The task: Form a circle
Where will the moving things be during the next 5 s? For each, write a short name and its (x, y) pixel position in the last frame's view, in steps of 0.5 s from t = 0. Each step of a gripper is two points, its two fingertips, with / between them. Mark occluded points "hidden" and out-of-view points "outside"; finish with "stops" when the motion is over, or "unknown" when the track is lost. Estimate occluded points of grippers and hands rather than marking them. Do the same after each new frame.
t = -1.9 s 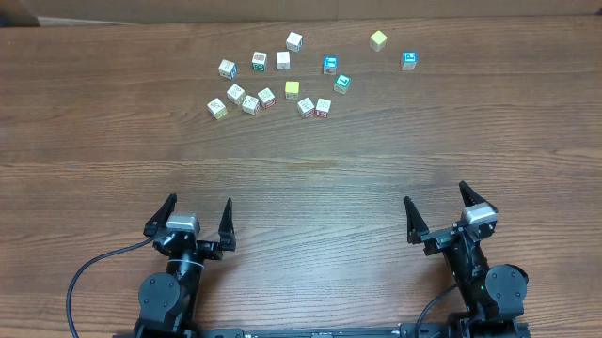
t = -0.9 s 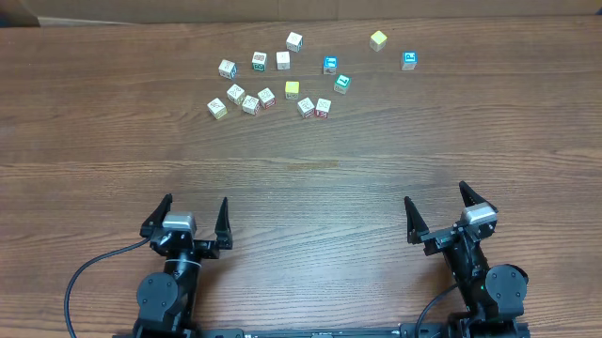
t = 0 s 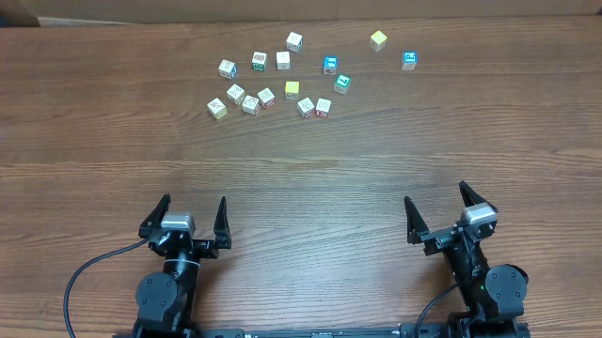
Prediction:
robot's left gripper: (169, 197)/(219, 199) (169, 197)/(219, 199) (169, 197)/(219, 199) (169, 197)/(219, 199) (169, 197)/(219, 199) (162, 190)/(215, 192) (108, 167)/(185, 176) (96, 26)/(183, 51) (167, 28)/(226, 50) (207, 65)/(253, 80) (245, 78)/(247, 78)

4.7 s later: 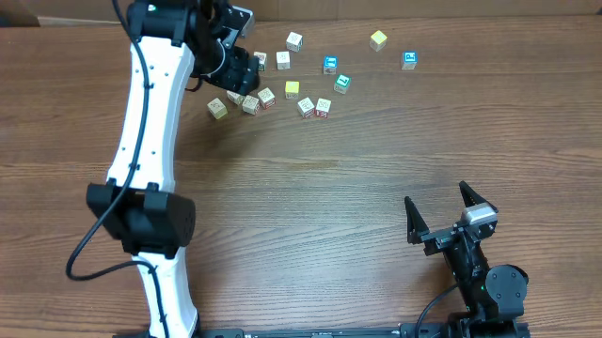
robot's left gripper: (221, 73)/(255, 83) (242, 80)/(255, 79) (249, 102)/(266, 100) (241, 97)/(264, 99) (243, 102)/(261, 104) (242, 102)/(261, 104) (243, 106)/(261, 108) stops

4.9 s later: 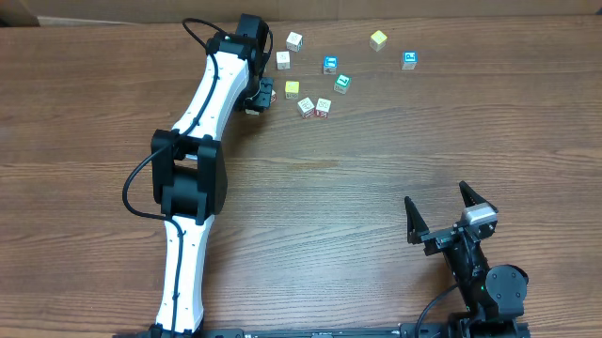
white picture block: (252, 107) (252, 107) (249, 111) (246, 115) (285, 150) (293, 164) (294, 166) stops
robot's left gripper: (246, 105)/(257, 107) (246, 105)/(257, 107) (242, 107)/(250, 108) (239, 113)/(249, 113) (280, 146)/(288, 147) (288, 163)/(295, 163) (290, 165)/(297, 165) (289, 165)/(298, 165) (287, 165)/(300, 166) (287, 164)/(301, 164) (282, 163)/(305, 166)

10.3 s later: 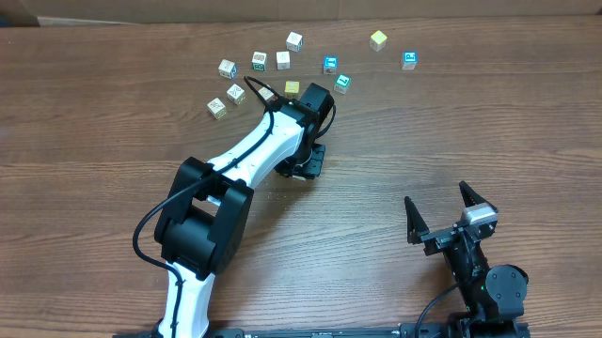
white block with red face: hidden hidden hidden (306, 108) (306, 108) (306, 108) hidden hidden (262, 139) (249, 183) (262, 202)
robot's left gripper: (294, 171)/(308, 173) (287, 171)/(301, 171) (280, 169)/(306, 170) (294, 78)/(314, 78) (295, 82)/(319, 81) (295, 100)/(316, 96) (297, 107)/(308, 105) (292, 113)/(301, 111) (250, 134)/(259, 134) (245, 180)/(254, 181) (259, 200)/(267, 200)

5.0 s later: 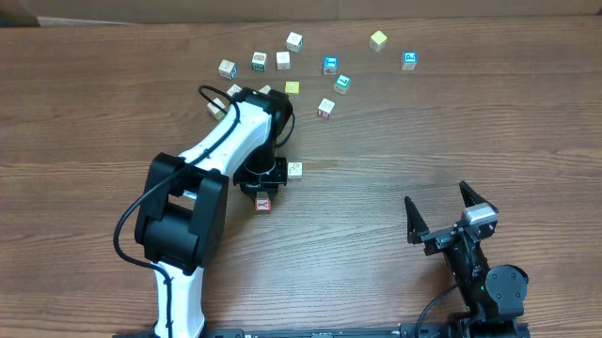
white block with red face: (262, 202) (272, 207) (272, 210) (274, 209) (278, 203) (280, 202) (279, 200) (279, 198) (281, 194) stops
robot's left gripper: (259, 200)/(267, 200) (263, 204)/(283, 205) (259, 213)/(278, 214) (268, 218)/(277, 219) (271, 200)/(287, 201) (270, 209)/(289, 210) (270, 204)/(285, 206) (274, 200)/(283, 201) (276, 196)/(286, 197) stops

